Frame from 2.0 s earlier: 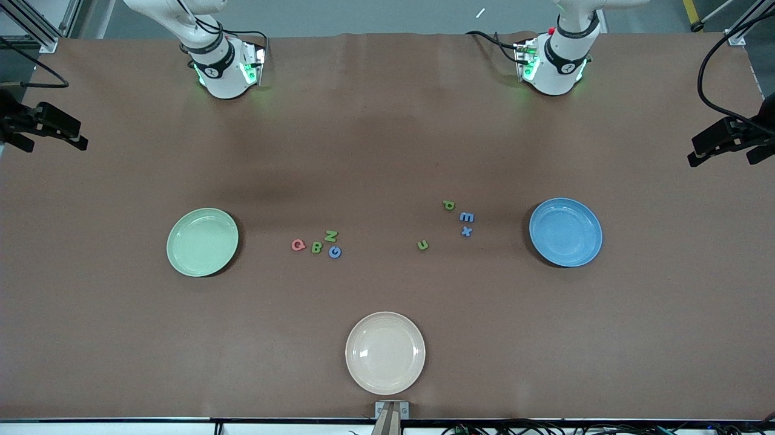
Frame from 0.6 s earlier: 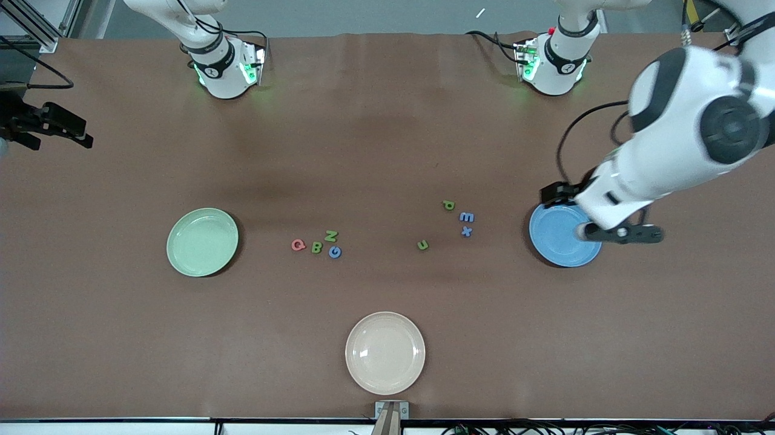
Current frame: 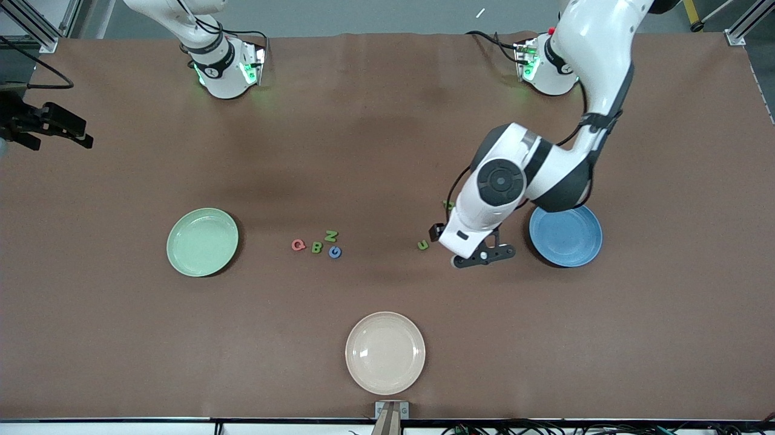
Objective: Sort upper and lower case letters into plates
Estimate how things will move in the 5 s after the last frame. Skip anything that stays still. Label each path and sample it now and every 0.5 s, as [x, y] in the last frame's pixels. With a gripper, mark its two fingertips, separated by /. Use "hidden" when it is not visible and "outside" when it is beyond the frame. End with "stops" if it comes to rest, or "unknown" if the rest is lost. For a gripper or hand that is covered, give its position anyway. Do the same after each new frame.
robot's left gripper: [442, 238]/[477, 231] [417, 254]/[447, 241] [410, 252]/[438, 238] [415, 250]/[433, 240] [415, 251]/[429, 244] [417, 249]/[424, 245] [442, 249]/[450, 245] [518, 229]/[528, 228] [554, 223]/[563, 223] [564, 225]/[573, 226] [565, 227]/[574, 229]
robot's right gripper: [42, 146]/[90, 144] [42, 146]/[90, 144] [37, 147]/[86, 145] [46, 158]/[92, 156] [72, 195]/[112, 198] [118, 193]/[152, 213] [188, 201]/[211, 227] [225, 206]/[241, 234] [257, 224]/[266, 253] [287, 237]/[294, 265] [295, 236]/[302, 260]

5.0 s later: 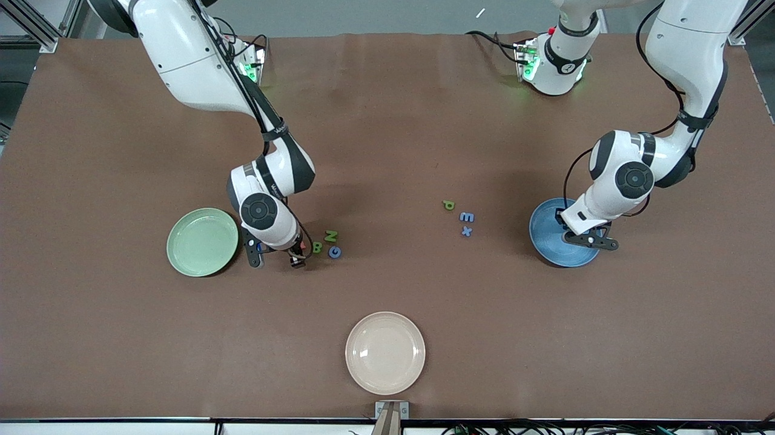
red letter Q: hidden [299, 247] hidden hidden hidden [222, 236] hidden hidden hidden hidden [223, 236]
robot's left gripper: [565, 227]/[574, 229] [561, 227]/[581, 231] [540, 224]/[574, 230] [487, 216]/[520, 218] [458, 214]/[489, 216] [456, 220]/[484, 220] [455, 218]/[477, 218] [458, 218]/[471, 218] [469, 220]/[483, 220] [519, 222]/[534, 223] [565, 222]/[580, 224]
robot's right gripper: [295, 236]/[302, 259] [298, 243]/[301, 254] [286, 246]/[289, 257] [232, 239]/[237, 250] [213, 229]/[219, 238] [215, 230]/[221, 241] [211, 221]/[226, 248] [262, 225]/[272, 254] [297, 233]/[300, 264] [312, 237]/[313, 265] [317, 242]/[318, 260]

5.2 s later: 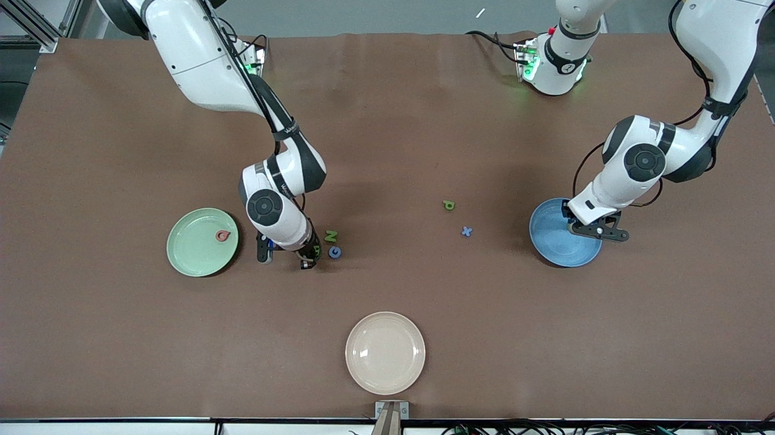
green letter B: [316, 248] [287, 253] hidden [200, 225] [206, 225] [207, 225] hidden [207, 225] stops
robot's left gripper: [571, 221]/[585, 223] [564, 216]/[578, 219] [564, 215]/[578, 218] [559, 214]/[584, 220] [539, 217]/[573, 223] [483, 223]/[517, 222] [453, 235]/[483, 228] [452, 240]/[480, 233] [453, 239]/[477, 233] [454, 236]/[476, 230] [458, 235]/[469, 233]
robot's right gripper: [316, 247]/[317, 258] [284, 249]/[287, 260] [225, 223]/[231, 233] [197, 221]/[203, 229] [203, 221]/[210, 230] [200, 214]/[216, 239] [266, 216]/[276, 246] [307, 219]/[308, 249] [329, 217]/[326, 246] [331, 223]/[328, 246] [324, 235]/[323, 246]

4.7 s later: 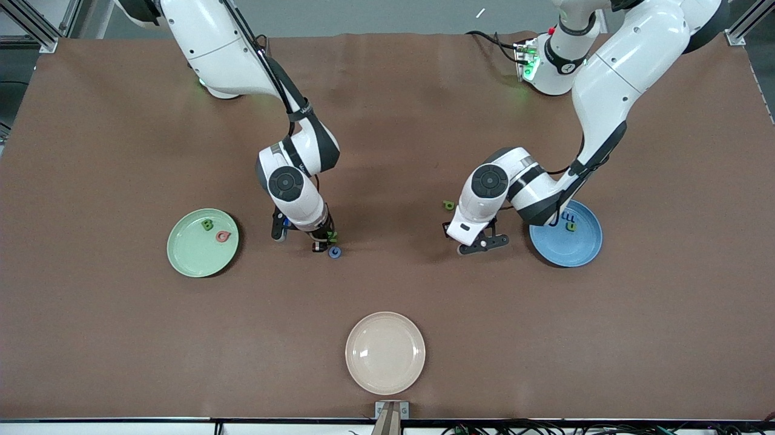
green letter N: [331, 236] [302, 240] [230, 239] [196, 240] [193, 243] hidden hidden [195, 243] stops
robot's left gripper: [454, 236]/[473, 231] [458, 235]/[469, 233] [477, 246]/[488, 243] [526, 241]/[537, 240] [553, 228]/[564, 228] [547, 218]/[558, 219] [546, 220]/[557, 221] [546, 220]/[557, 221] [538, 222]/[568, 224] [506, 219]/[539, 223] [447, 199]/[479, 203]
robot's right gripper: [330, 231]/[329, 244] [300, 237]/[301, 247] [226, 233]/[231, 243] [185, 234]/[191, 242] [188, 241]/[193, 249] [186, 234]/[197, 250] [221, 229]/[234, 258] [288, 235]/[296, 264] [317, 242]/[323, 271] [329, 244]/[334, 268] [335, 250]/[338, 261]

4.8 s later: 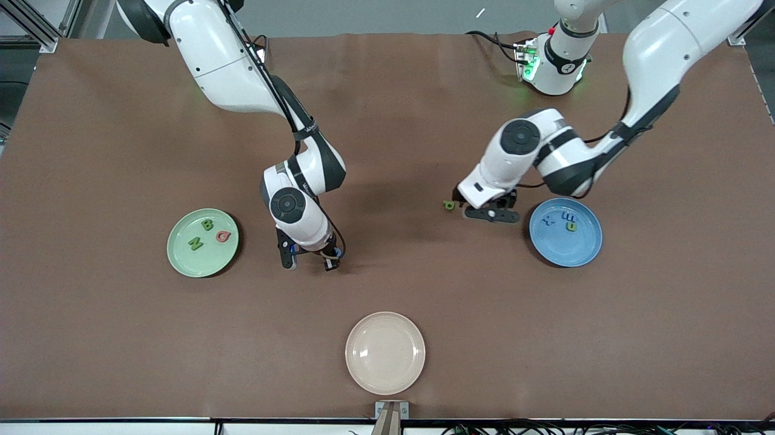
blue letter G: [334, 253] [300, 254] [263, 255] [219, 252] [209, 251] stops
green letter p: [448, 205] hidden hidden hidden hidden hidden hidden hidden [570, 242] [580, 247] [575, 249]
robot's left gripper: [462, 205]/[495, 209] [438, 197]/[469, 201] [435, 198]/[459, 201] [438, 199]/[455, 202] [440, 202]/[454, 205] [441, 204]/[452, 206] [459, 220]/[472, 221] [528, 236]/[541, 237] [569, 239]/[582, 241] stops
robot's right gripper: [334, 247]/[338, 263] [331, 249]/[333, 261] [259, 249]/[264, 261] [211, 247]/[217, 257] [204, 247]/[210, 257] [204, 247]/[211, 259] [187, 228]/[207, 253] [155, 209]/[189, 220] [105, 198]/[145, 202] [48, 198]/[91, 202] [46, 199]/[90, 202]

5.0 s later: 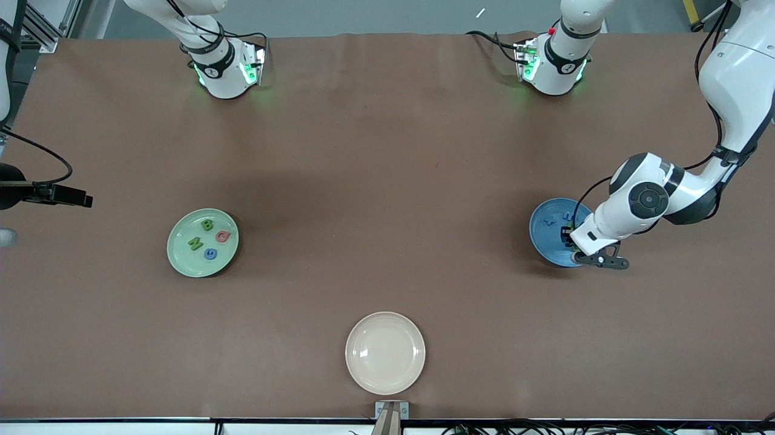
robot's left gripper: [569, 244]/[581, 246] [565, 247]/[594, 250] [564, 248]/[597, 253] [552, 246]/[585, 251] [541, 244]/[574, 247] [549, 246]/[584, 248] [607, 213]/[648, 214] [651, 175]/[697, 176] [674, 162]/[723, 163] [668, 161]/[719, 163] [664, 165]/[715, 166]
robot's right gripper: [46, 199]/[90, 202] [54, 197]/[98, 199] [46, 183]/[90, 186] [37, 153]/[82, 155] [26, 139]/[72, 142] stops

